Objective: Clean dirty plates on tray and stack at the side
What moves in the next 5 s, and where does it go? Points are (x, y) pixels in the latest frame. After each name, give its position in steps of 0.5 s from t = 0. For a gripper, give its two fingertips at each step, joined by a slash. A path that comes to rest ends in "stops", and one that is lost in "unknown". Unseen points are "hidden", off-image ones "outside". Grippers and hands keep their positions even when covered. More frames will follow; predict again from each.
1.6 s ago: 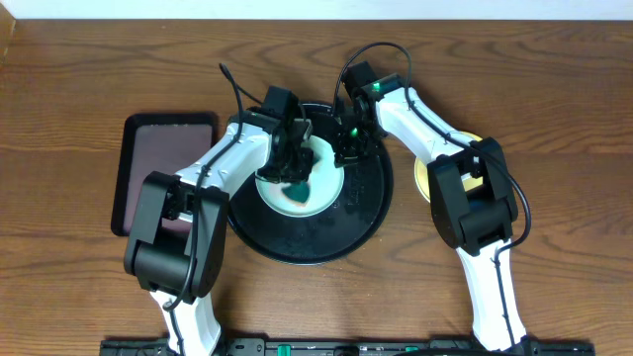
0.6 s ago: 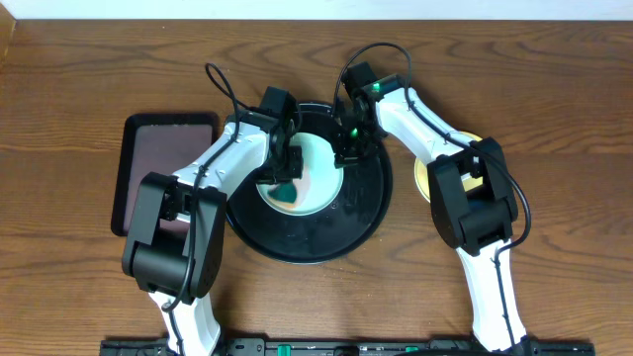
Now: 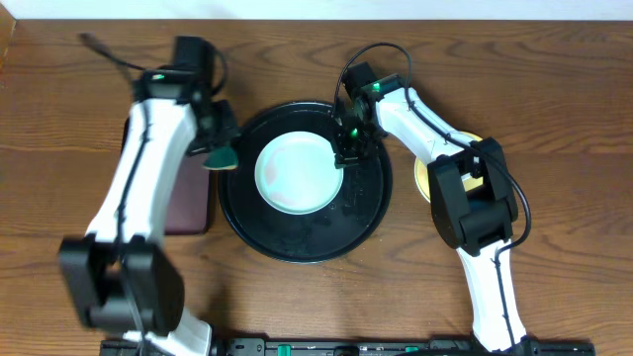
mint green plate: (299, 172) hidden hidden (300, 138) (358, 122) (425, 115) (459, 159) (455, 170) stops
green sponge: (221, 153) (185, 158) (164, 160) (164, 160) (164, 160) (164, 160) (164, 161) (163, 163) (170, 170) (178, 176) (179, 172)
robot's left gripper: (212, 140)/(214, 139) (163, 147)/(165, 146) (155, 149)/(157, 148) (155, 149)/(157, 148) (155, 149)/(158, 148) (155, 149)/(157, 148) (155, 149)/(158, 148) (155, 150)/(158, 149) (169, 160)/(171, 160) (153, 166)/(185, 161) (121, 136)/(163, 129)
robot's right gripper: (339, 166)/(339, 166) (349, 138)/(349, 138) (340, 126)/(340, 126) (343, 125)/(343, 125) (366, 124)/(366, 124) (484, 116)/(484, 116) (505, 172)/(505, 172) (481, 177)/(509, 188) (444, 125)/(488, 133) (438, 129)/(485, 136) (478, 97)/(539, 100)

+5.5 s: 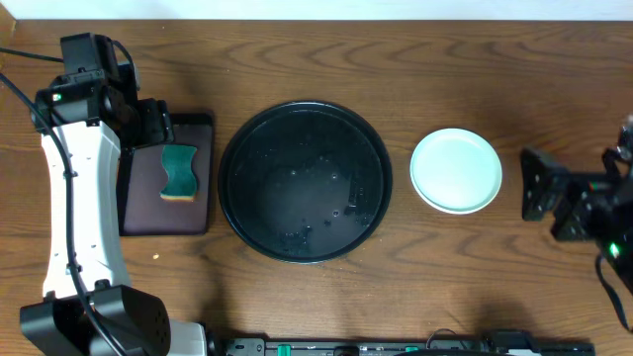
robot's left gripper: (121, 136)/(164, 129) (121, 136)/(164, 129) (121, 136)/(164, 129) (121, 136)/(164, 129) (121, 136)/(164, 129) (121, 136)/(164, 129) (131, 107)/(175, 101) (143, 156)/(189, 152) (163, 195)/(207, 195) (167, 202)/(210, 202) (167, 202)/(210, 202)
robot's right gripper: (527, 150)/(604, 152) (543, 149)/(624, 156) (488, 179)/(550, 180) (470, 198)/(523, 199) (467, 201)/(519, 202) stops

